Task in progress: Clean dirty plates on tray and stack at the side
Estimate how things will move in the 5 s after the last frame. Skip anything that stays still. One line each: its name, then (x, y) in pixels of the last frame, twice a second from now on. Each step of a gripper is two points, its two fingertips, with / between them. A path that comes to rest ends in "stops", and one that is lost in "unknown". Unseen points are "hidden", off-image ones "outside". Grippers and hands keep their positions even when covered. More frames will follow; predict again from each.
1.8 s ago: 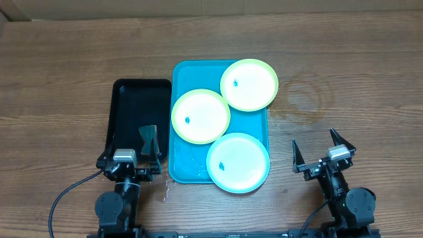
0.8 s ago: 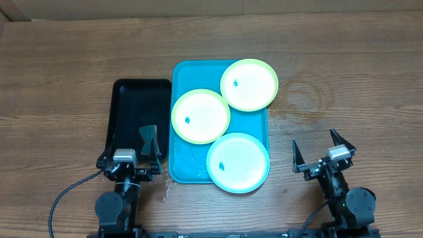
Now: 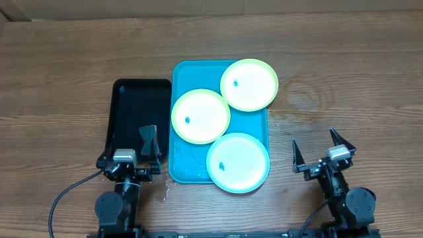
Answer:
robot's left gripper: (115, 140)/(151, 140) (115, 140)/(151, 140) (115, 140)/(151, 140) (115, 140)/(151, 140) (115, 140)/(151, 140) (115, 140)/(151, 140) (115, 140)/(151, 140) (116, 140)/(151, 140) (108, 135)/(148, 139) (89, 132)/(139, 140) (116, 117)/(156, 119)
robot's right gripper: (294, 140)/(329, 130) (294, 140)/(329, 130) (294, 140)/(329, 130) (294, 140)/(329, 130) (294, 140)/(329, 130) (294, 140)/(329, 130) (294, 140)/(329, 130) (294, 140)/(329, 130) (304, 138)/(341, 129) (310, 129)/(350, 119) (277, 118)/(307, 115)

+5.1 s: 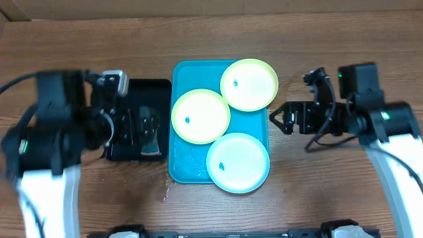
robot's left gripper: (122, 119)/(158, 118) (132, 133)/(164, 125) (135, 130)/(166, 123) (133, 123)/(164, 117) (133, 123)/(164, 116) (139, 118)/(151, 116) (147, 135)/(157, 133) (145, 140)/(153, 138) (143, 141)/(151, 139) (144, 142)/(153, 140) (148, 144)/(148, 144)
robot's right gripper: (270, 119)/(298, 118) (264, 122)/(288, 124) (273, 130)/(288, 135) (269, 153)/(285, 157) (263, 158)/(279, 161) stops

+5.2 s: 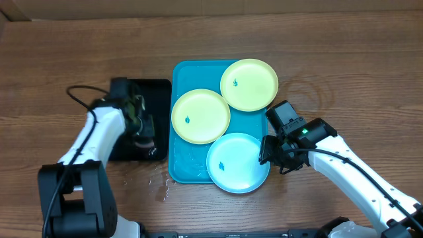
green-topped sponge: (143, 133) (141, 114) (143, 112) (145, 113) (148, 114) (148, 114) (146, 107) (144, 99) stops
robot's left gripper: (144, 134)/(144, 134) (142, 115)/(142, 115) (146, 108)/(146, 108) (145, 106)/(145, 106) (144, 115)/(151, 114) (143, 116)/(149, 116) (147, 115)/(147, 115) (141, 98)/(142, 98) (142, 103)/(142, 103) stops

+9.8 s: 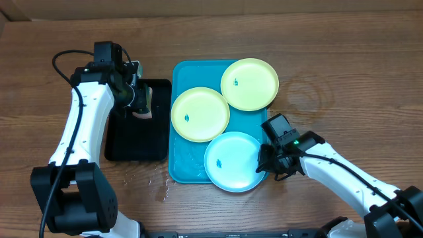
green-topped sponge: (143, 103) (141, 103) (141, 103) (145, 104) (150, 104) (163, 112) (201, 132) (218, 140) (216, 139) (215, 140) (219, 140)
light blue plate: (235, 162) (234, 161) (229, 159) (227, 158) (228, 155) (226, 152) stops
yellow-green plate: (200, 114) (200, 114) (200, 111) (200, 107) (200, 104) stops
robot's left gripper: (142, 104)/(142, 104) (140, 104)/(140, 104) (140, 105)/(140, 105) (141, 106)/(141, 106) (148, 104)/(148, 104) (165, 115)/(165, 115) (201, 131)/(202, 131) (223, 142)/(223, 142) (215, 138)/(215, 138) (214, 140)/(214, 140) (220, 141)/(220, 141)
robot's right gripper: (266, 165)/(266, 165) (265, 163)/(265, 163) (259, 163)/(259, 163) (257, 157)/(257, 157) (259, 160)/(259, 160) (255, 154)/(255, 154) (253, 156)/(257, 157) (249, 153)/(259, 155) (254, 150)/(262, 152) (258, 153)/(258, 154) (258, 153)/(258, 153)

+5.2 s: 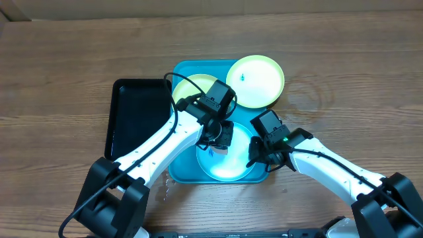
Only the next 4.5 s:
green-topped sponge: (221, 140) (217, 143) (215, 146) (213, 150) (213, 150) (214, 149) (214, 146) (214, 144) (215, 145) (228, 139)
robot's left gripper: (221, 139)/(221, 139) (215, 143)/(216, 143) (213, 148)/(213, 148) (206, 152)/(216, 152) (208, 149)/(216, 150) (212, 150)/(212, 150) (229, 150)/(229, 150) (215, 143)/(215, 143) (214, 145)/(214, 145) (234, 141)/(234, 141)

